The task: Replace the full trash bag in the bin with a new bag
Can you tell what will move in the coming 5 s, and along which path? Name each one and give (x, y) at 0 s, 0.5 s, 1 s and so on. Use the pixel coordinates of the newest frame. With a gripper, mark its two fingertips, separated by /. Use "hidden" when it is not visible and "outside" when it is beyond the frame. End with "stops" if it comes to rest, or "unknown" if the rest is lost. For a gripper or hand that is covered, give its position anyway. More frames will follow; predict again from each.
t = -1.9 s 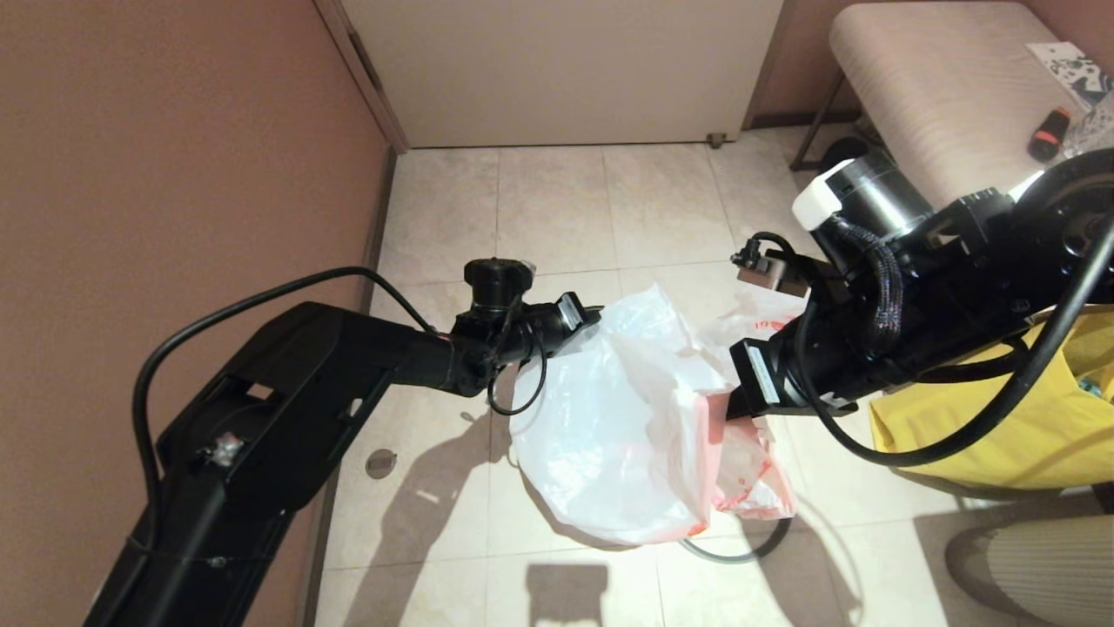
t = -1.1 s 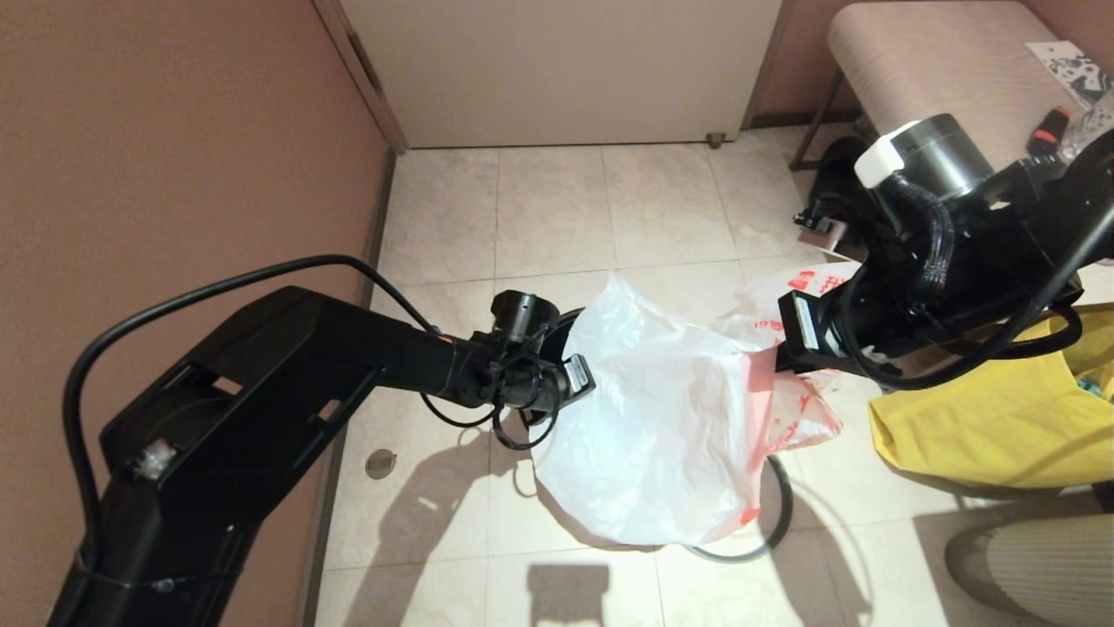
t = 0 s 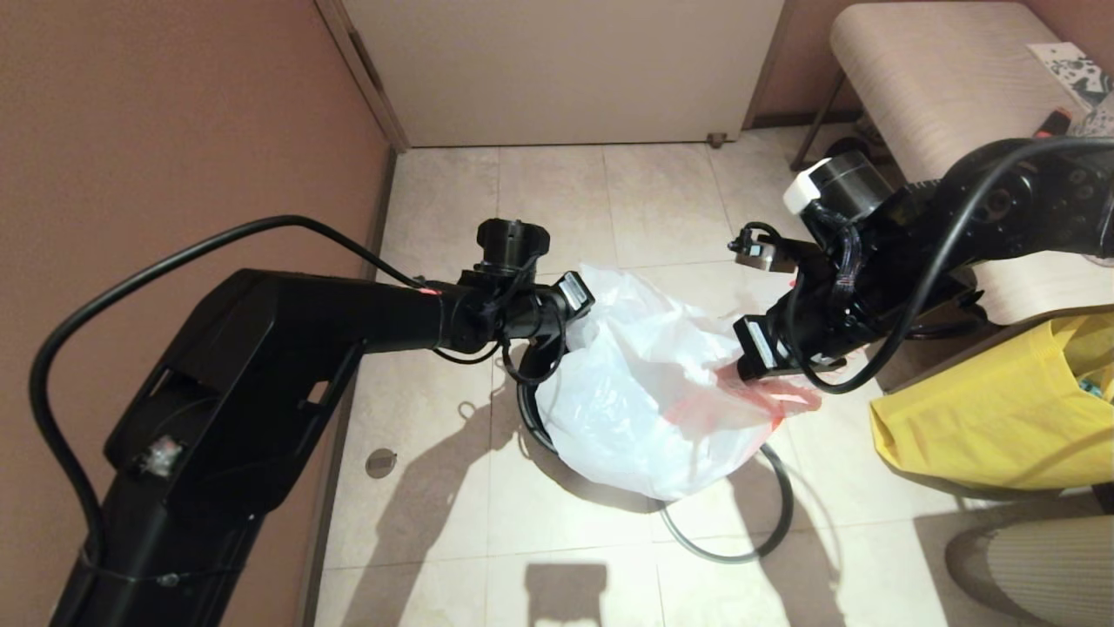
white trash bag with pink drawstring: (661, 387) (650, 392) (655, 398) (659, 404) (653, 404) (648, 402) (658, 385) (671, 400) (672, 410) stops
robot's left gripper: (586, 309)/(587, 308) (573, 272)/(574, 271) (564, 284)/(564, 283) (553, 302)/(554, 302) (552, 297)/(553, 296) (534, 319)/(534, 318) (545, 295)/(545, 294) (561, 280)/(562, 279) (585, 285)/(586, 285) (589, 365)/(590, 364) (593, 427)/(594, 427)
robot's right gripper: (727, 378)/(729, 378) (702, 403)/(703, 402) (705, 424)/(707, 423) (782, 425)/(783, 424) (747, 347)/(748, 346) (698, 316)/(699, 315) (720, 282)/(721, 283) (776, 393)/(776, 393) (785, 433)/(785, 433) (783, 437)/(783, 437) (774, 398)/(774, 397)

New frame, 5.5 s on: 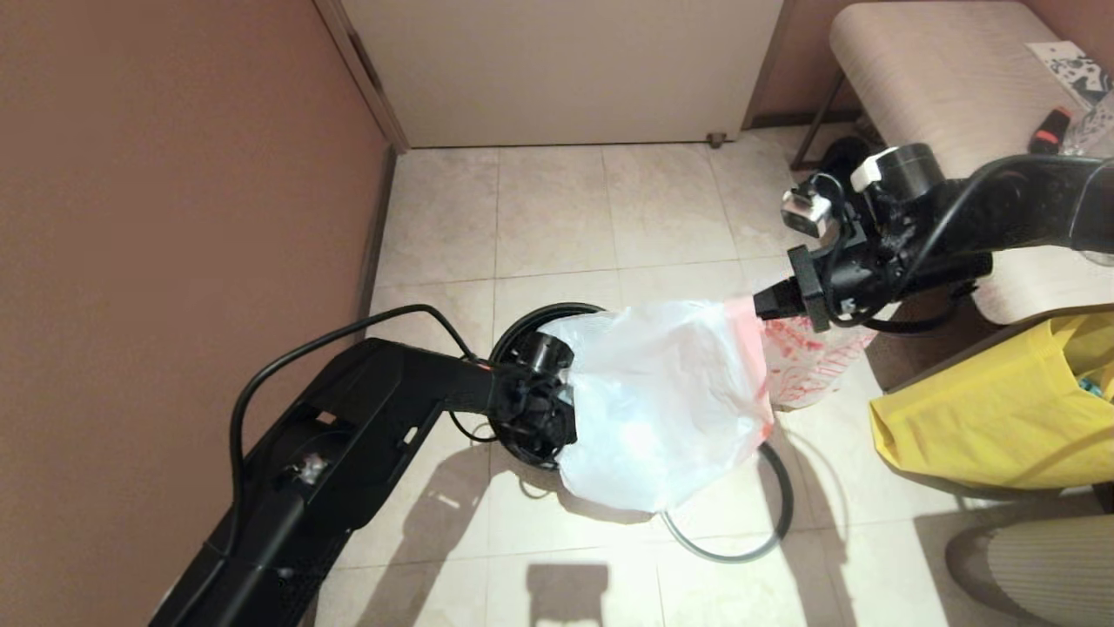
white trash bag with pink drawstring: (665, 401) (645, 390) (628, 387) (618, 394) (613, 400) (608, 404) (603, 395) (603, 389) (604, 384) stops
robot's left gripper: (596, 444)/(597, 443) (565, 426)/(566, 426) (551, 375)/(552, 375) (530, 383)/(531, 383) (526, 291)/(527, 290) (526, 264)/(527, 264) (516, 240)/(517, 240) (493, 210)/(494, 209) (509, 227)/(510, 226) (537, 263)/(537, 262) (557, 295)/(558, 294)
robot's right gripper: (720, 317)/(721, 318) (675, 301)/(676, 302) (648, 294)/(649, 295) (640, 299)/(641, 300) (629, 305)/(630, 305) (616, 314)/(617, 314) (586, 275)/(587, 275) (570, 240)/(571, 240) (556, 241)/(573, 234) (545, 249)/(587, 232) (557, 230)/(609, 225)

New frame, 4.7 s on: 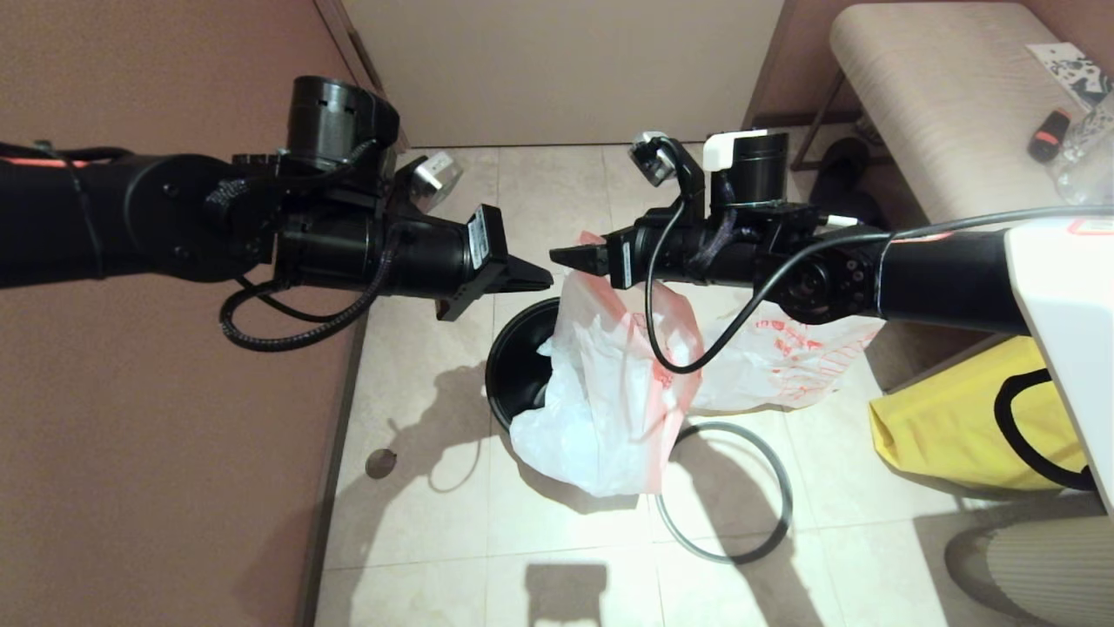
white trash bag with pink drawstring: (606, 380) (608, 376) (610, 374) (611, 374) (611, 374) (611, 374) (607, 374) (601, 374) (595, 374) (594, 376) (584, 370)
robot's left gripper: (545, 281)/(546, 280) (561, 294)/(562, 294) (574, 297)/(575, 297) (572, 290)/(621, 272) (580, 307)/(655, 303) (571, 297)/(648, 295) (523, 292)/(587, 292) (513, 303)/(515, 303) (501, 300)/(503, 300) (500, 300)/(502, 300) (486, 290)/(488, 289)
robot's right gripper: (550, 250)/(597, 235) (567, 199)/(622, 206) (653, 231)/(709, 236) (711, 276)/(777, 276) (744, 286)/(817, 286) (773, 267)/(851, 270) (781, 270)/(865, 267) (741, 301)/(824, 295) (687, 349)/(758, 331) (647, 366)/(705, 336) (637, 370)/(668, 353)

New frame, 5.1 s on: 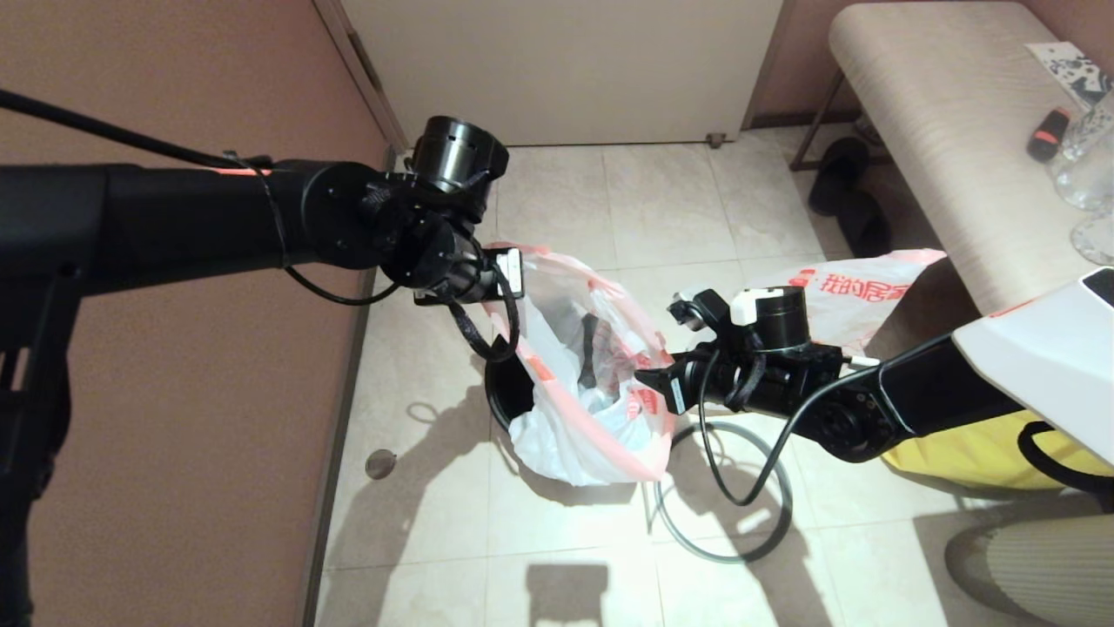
white trash bag with pink drawstring: (583, 369) (568, 366) (567, 364) (567, 362) (567, 361) (576, 387) (576, 394) (575, 398) (578, 391) stops
robot's left gripper: (484, 286)/(485, 286) (447, 256)/(448, 256) (430, 241)/(431, 241) (434, 294)/(435, 294) (445, 310)/(446, 310) (443, 365)/(444, 364) (442, 397)/(443, 396) (444, 406)/(445, 406) (449, 372)/(451, 372) (412, 358)/(453, 344) (410, 361)/(466, 334)
robot's right gripper: (637, 370)/(664, 356) (646, 357)/(647, 356) (654, 263)/(655, 263) (658, 315)/(660, 314) (643, 322)/(644, 322) (663, 357)/(664, 357) (669, 386)/(671, 386) (668, 398)/(669, 397) (669, 377)/(670, 376) (659, 363)/(691, 358) (667, 376)/(714, 375)

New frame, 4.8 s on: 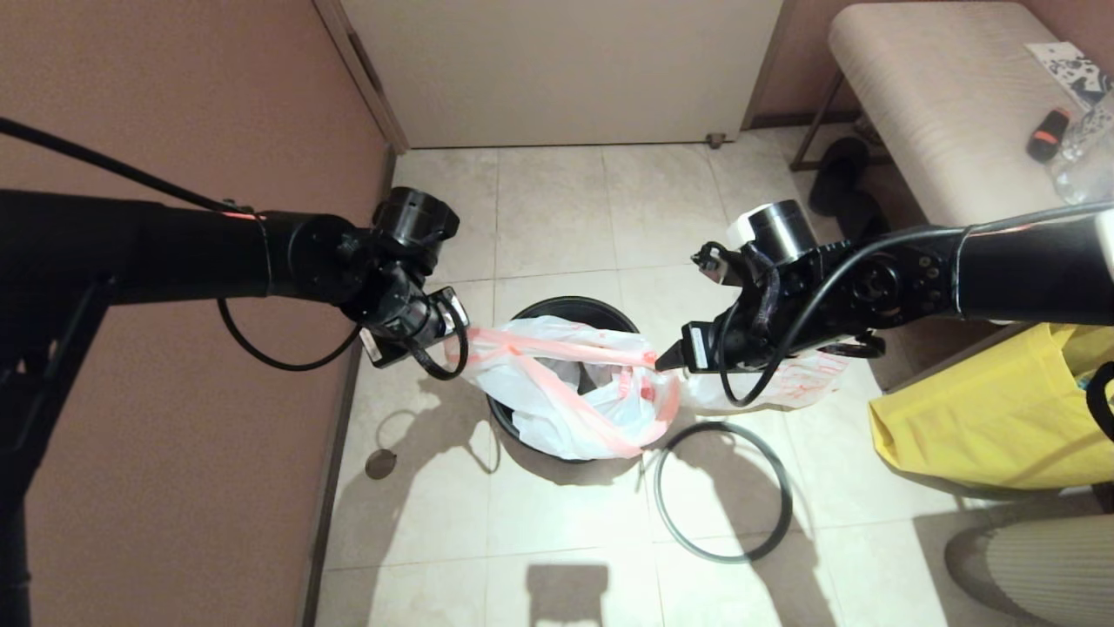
robot's left gripper: (399, 353)/(457, 329) (445, 364)/(467, 353) (479, 339)/(480, 338) (475, 359)/(476, 359) (489, 361)/(490, 361) (492, 357)/(517, 344) (481, 372)/(531, 349) (477, 384)/(527, 361) (490, 384)/(491, 384) (479, 410)/(480, 410) (483, 411)/(484, 411)
robot's right gripper: (656, 366)/(707, 364) (697, 371)/(700, 370) (697, 368)/(699, 368) (755, 381)/(757, 381) (767, 422)/(768, 423) (764, 420)/(766, 420) (764, 418)/(766, 418) (763, 419)/(765, 419) (757, 428)/(758, 428) (712, 435)/(713, 435) (656, 422)/(684, 438)

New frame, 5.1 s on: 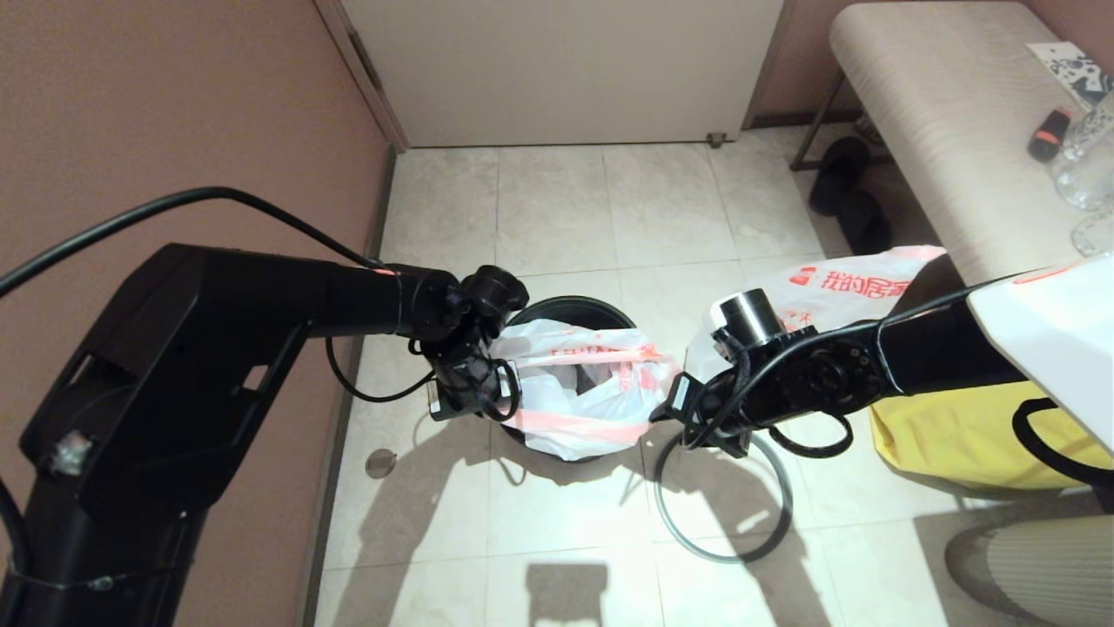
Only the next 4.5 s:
white trash bag with pink drawstring: (583, 388) (585, 388) (586, 393) (581, 402) (570, 413) (558, 423) (547, 434) (566, 430) stops
black round trash bin: (566, 380) (566, 380) (566, 380) (570, 381) (571, 390) (571, 400) (571, 411) (584, 404) stops
robot's left gripper: (483, 411)/(484, 411) (487, 410)/(488, 409) (484, 415)/(485, 415) (479, 441)/(480, 441) (437, 445)/(438, 445) (457, 455)/(458, 455) (468, 432)/(469, 432) (482, 415)/(483, 414) (478, 416)/(479, 416) (451, 436)/(477, 435)
robot's right gripper: (651, 418)/(683, 438) (637, 406)/(674, 437) (653, 446)/(654, 447) (641, 464)/(642, 464) (643, 453)/(644, 454) (646, 442)/(648, 443) (653, 431)/(654, 432) (661, 429)/(662, 429) stops

